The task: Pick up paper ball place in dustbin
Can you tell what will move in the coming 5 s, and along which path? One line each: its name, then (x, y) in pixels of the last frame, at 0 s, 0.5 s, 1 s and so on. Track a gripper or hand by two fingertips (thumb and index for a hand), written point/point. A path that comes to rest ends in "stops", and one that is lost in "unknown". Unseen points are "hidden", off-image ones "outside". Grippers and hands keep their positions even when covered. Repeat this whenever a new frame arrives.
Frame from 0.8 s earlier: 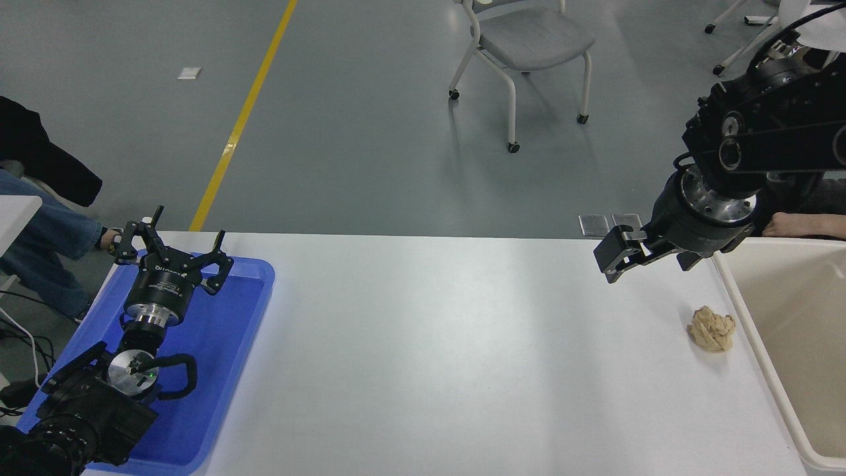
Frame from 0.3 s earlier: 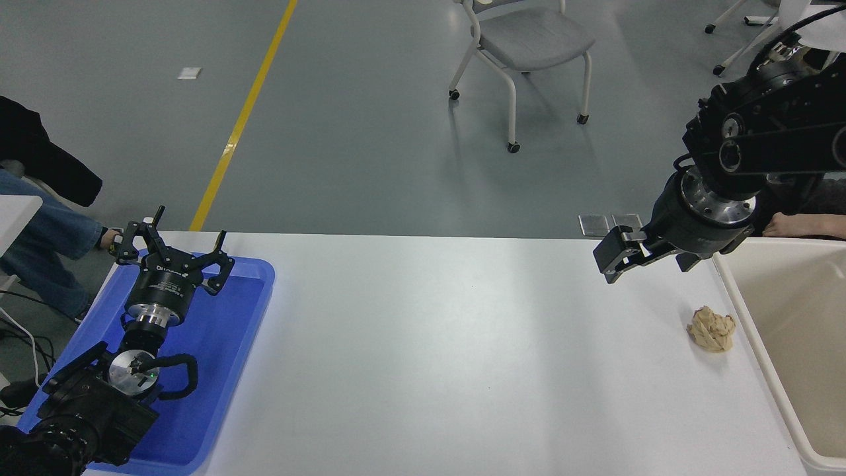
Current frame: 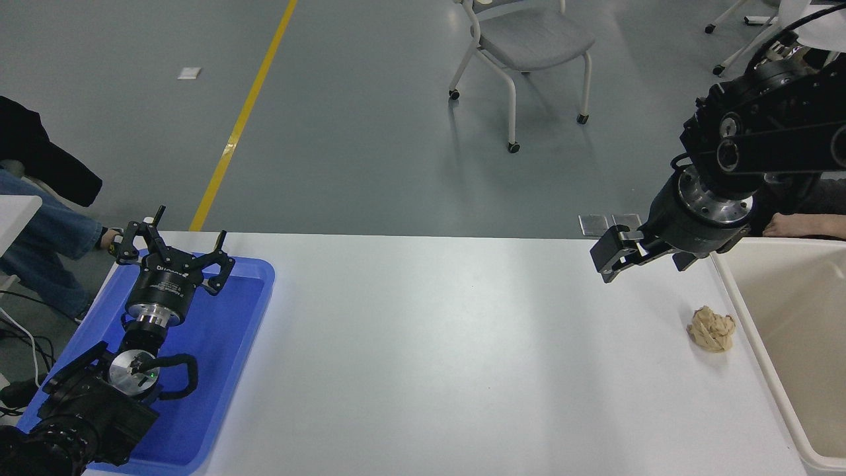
crumpled brown paper ball: (711, 329) (711, 329) (711, 329) (711, 329) (711, 329) (711, 329) (709, 329) (705, 330) (709, 311) (736, 263) (767, 228)
robot's right gripper: (610, 276)/(678, 267) (625, 277)/(694, 271) (670, 273)/(735, 266) (697, 281)/(757, 276) (697, 308)/(755, 310) (687, 317)/(742, 326) (685, 320)/(731, 332) (696, 326)/(718, 332) (695, 324)/(695, 324) (735, 251)/(735, 251) (767, 214)/(767, 214)

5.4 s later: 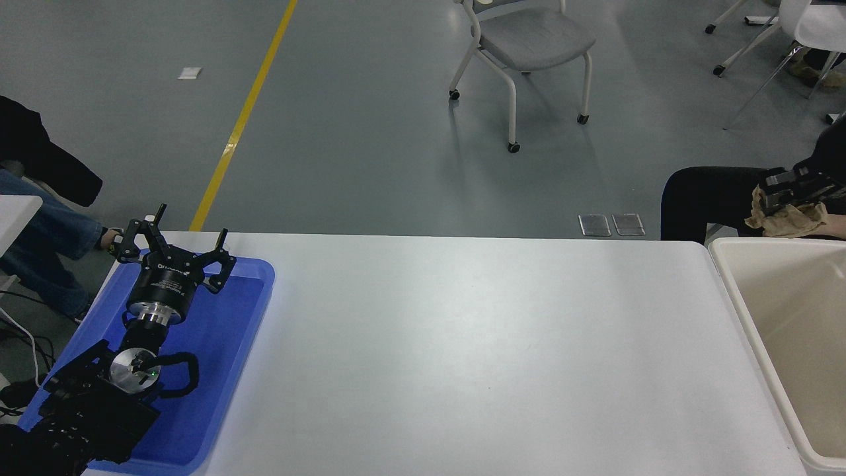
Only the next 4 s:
crumpled brown paper ball: (787, 214) hidden hidden (810, 337) hidden hidden hidden hidden hidden
human hand on the right: outside (775, 231)/(764, 234) (775, 231)/(764, 234) (775, 231)/(764, 234) (775, 231)/(764, 234) (775, 231)/(765, 233) (795, 229)/(783, 229) (802, 229)/(790, 229) (791, 233)/(780, 234)
robot's right gripper: (779, 209)/(779, 209) outside outside (829, 331)/(833, 332) (769, 336)/(833, 351) (765, 315)/(825, 336) (701, 210)/(714, 255) (638, 187)/(608, 233) (630, 199)/(589, 237)

